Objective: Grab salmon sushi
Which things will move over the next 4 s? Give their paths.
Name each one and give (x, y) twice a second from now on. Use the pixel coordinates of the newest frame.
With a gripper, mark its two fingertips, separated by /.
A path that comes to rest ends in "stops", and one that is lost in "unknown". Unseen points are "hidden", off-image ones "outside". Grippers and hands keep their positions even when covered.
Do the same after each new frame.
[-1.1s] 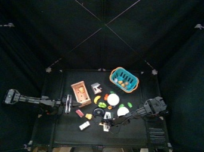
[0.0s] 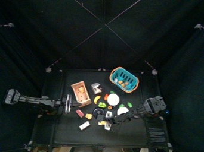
robot's left gripper: (81, 105)/(81, 105) (81, 105)/(80, 112) (81, 109)/(79, 117) (82, 110)/(79, 118) (82, 111)/(79, 118) (84, 112)/(81, 119) (82, 108)/(79, 115) (82, 109)/(79, 116) (82, 111)/(79, 118)
robot's right gripper: (101, 126)/(102, 118) (101, 124)/(102, 116) (103, 119)/(104, 111) (107, 117)/(108, 109) (110, 116)/(111, 109) stops

